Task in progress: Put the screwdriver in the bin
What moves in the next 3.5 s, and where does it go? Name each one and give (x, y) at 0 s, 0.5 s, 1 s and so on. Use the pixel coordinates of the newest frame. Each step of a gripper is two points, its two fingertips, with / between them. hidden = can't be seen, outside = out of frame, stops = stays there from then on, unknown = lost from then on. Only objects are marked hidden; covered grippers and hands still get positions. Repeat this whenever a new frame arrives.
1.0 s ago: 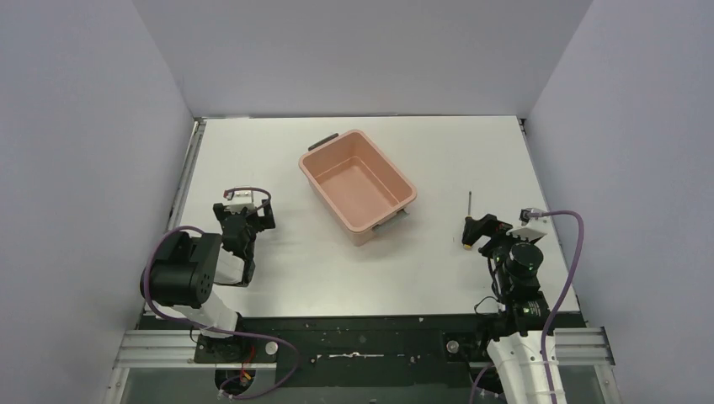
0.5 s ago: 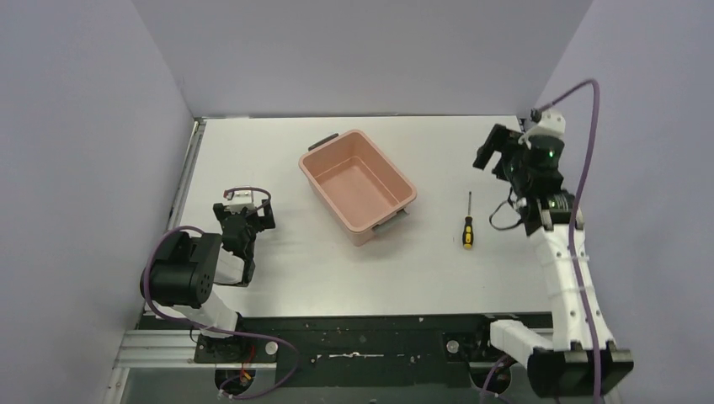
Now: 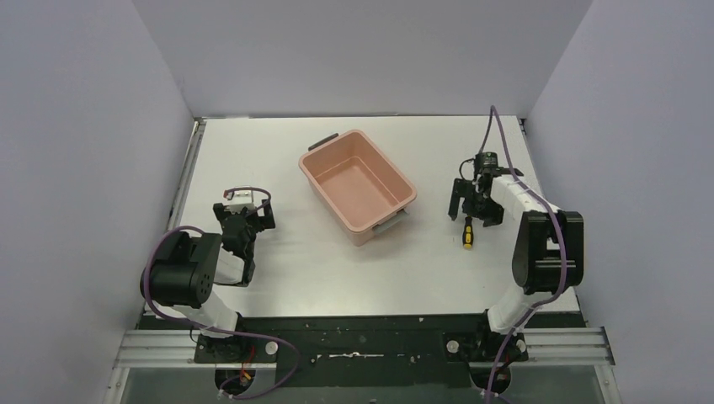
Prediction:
yellow and black screwdriver: (469, 221) (472, 209) (405, 136) (352, 203) stops
right gripper: (452, 218)/(490, 224) (468, 219)/(478, 220) (401, 148)/(409, 148) (353, 217)/(361, 214) (347, 218)/(370, 208) (342, 179)/(377, 173) (415, 207)/(453, 210) (447, 228)/(486, 234)

